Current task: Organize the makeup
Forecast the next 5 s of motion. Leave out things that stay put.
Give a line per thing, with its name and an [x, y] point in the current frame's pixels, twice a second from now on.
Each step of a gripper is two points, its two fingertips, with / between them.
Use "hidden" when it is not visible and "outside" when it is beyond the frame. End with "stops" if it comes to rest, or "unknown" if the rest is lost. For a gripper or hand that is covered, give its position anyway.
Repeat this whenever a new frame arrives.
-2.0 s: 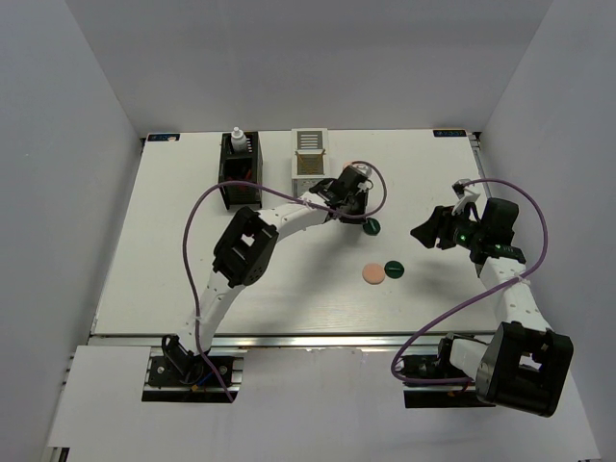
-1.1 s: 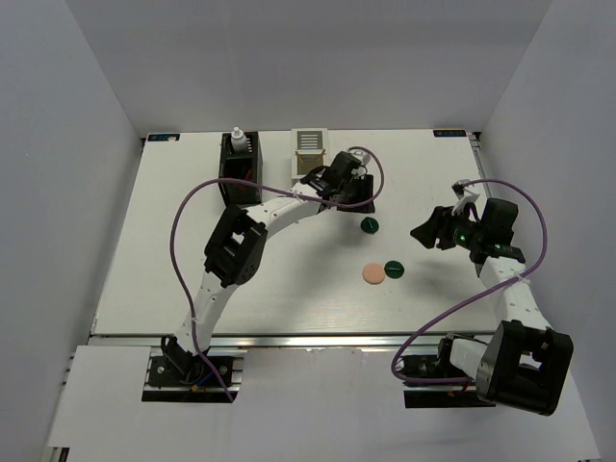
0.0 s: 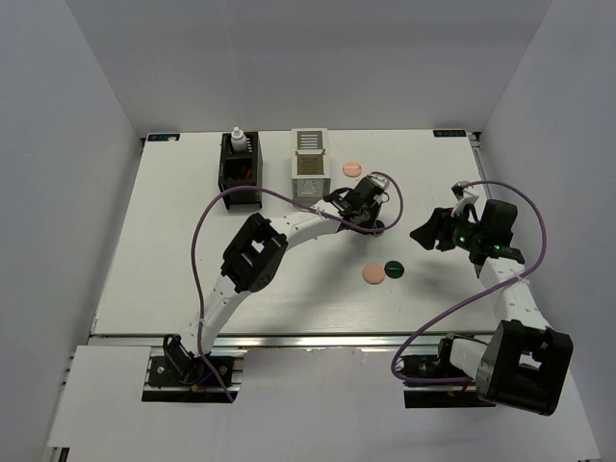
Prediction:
dark green round makeup puff: [375, 227] [372, 228] [372, 228] [372, 228] hidden [372, 227] [368, 213] [348, 160] [315, 117] [310, 131] hidden
robot's left gripper: [368, 229]/[368, 229] [359, 219]/[359, 219] [353, 189]/[365, 191] [366, 215]/[384, 217] [367, 229]/[383, 235] [367, 229]/[370, 230] [369, 225]/[369, 225] [343, 152]/[343, 152] [310, 118]/[310, 118] [304, 134]/[305, 134] [306, 136]/[307, 136]
robot's right gripper: [411, 233]/[425, 230] [412, 232]/[426, 230] [412, 233]/[426, 230] [409, 240]/[425, 238] [409, 242]/[426, 240] [410, 242]/[426, 240] [410, 242]/[427, 240] [411, 242]/[427, 240] [411, 241]/[427, 239] [410, 241]/[427, 240] [407, 245]/[421, 241]

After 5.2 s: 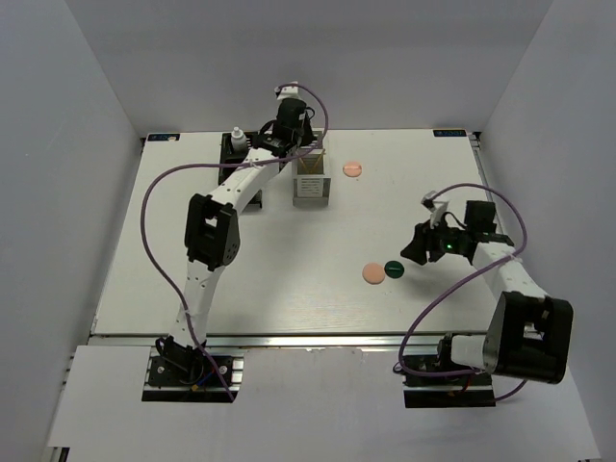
dark green round makeup puff: [394, 269] [394, 269] [393, 268] [374, 230] [321, 131] [311, 135] hidden hidden hidden hidden hidden
peach round makeup puff: [373, 273] [373, 273] [373, 273] [373, 273] [373, 273] [373, 273] [373, 273] [376, 274] [391, 279] [396, 280] [390, 275]
robot's left gripper: [308, 131]/[308, 131] [274, 149]/[298, 148] [257, 223]/[277, 218] [263, 250]/[280, 243] [269, 263]/[284, 254] [272, 264]/[286, 254] [282, 259]/[297, 251] [346, 260]/[363, 260] [377, 272]/[386, 274] [390, 278]/[390, 278] [380, 272]/[380, 272]
robot's right gripper: [401, 253]/[410, 246] [394, 268]/[406, 256] [395, 269]/[396, 268] [384, 214]/[384, 214] [314, 125]/[314, 125] [316, 136]/[317, 136] [304, 142]/[319, 134] [400, 111]/[402, 110] [439, 205]/[443, 205] [440, 215]/[443, 214] [438, 222]/[441, 222]

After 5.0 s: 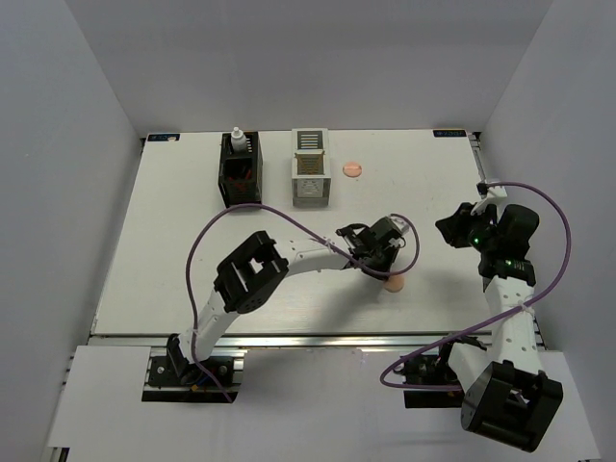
peach round makeup puff: [394, 282] [354, 202] [324, 127] [312, 141] [310, 144] hidden hidden hidden hidden hidden hidden
peach makeup puff with ribbon: [352, 169] [352, 169] [352, 169] [352, 169] [352, 169] [352, 169] [352, 169] [352, 170] [350, 163] [327, 113] [307, 137]
robot's left gripper: [386, 276]/[386, 276] [348, 200]/[348, 200] [319, 127]/[319, 127] [303, 142]/[305, 141] [300, 132]/[317, 126] [253, 167]/[278, 163] [227, 229]/[252, 220] [226, 232]/[251, 222] [225, 243]/[249, 232] stops
robot's right gripper: [438, 222]/[441, 221] [435, 227]/[438, 227] [429, 236]/[433, 236] [420, 241]/[427, 240] [384, 215]/[394, 213] [345, 172]/[360, 171] [352, 159]/[367, 158] [354, 168]/[357, 167] [355, 162]/[355, 162] [325, 107]/[325, 107] [309, 134]/[311, 133]

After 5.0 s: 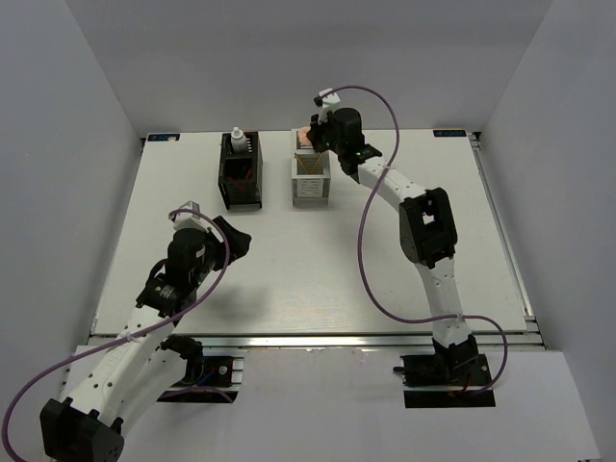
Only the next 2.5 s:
robot's left gripper: [225, 247]/[248, 236] [225, 247]/[248, 236] [224, 227]/[248, 217] [232, 208]/[256, 203] [231, 206]/[254, 202] unknown
robot's right gripper: [309, 134]/[310, 133] [304, 139]/[320, 132] [340, 123]/[368, 111] [388, 186]/[418, 175] [401, 181]/[434, 175] unknown

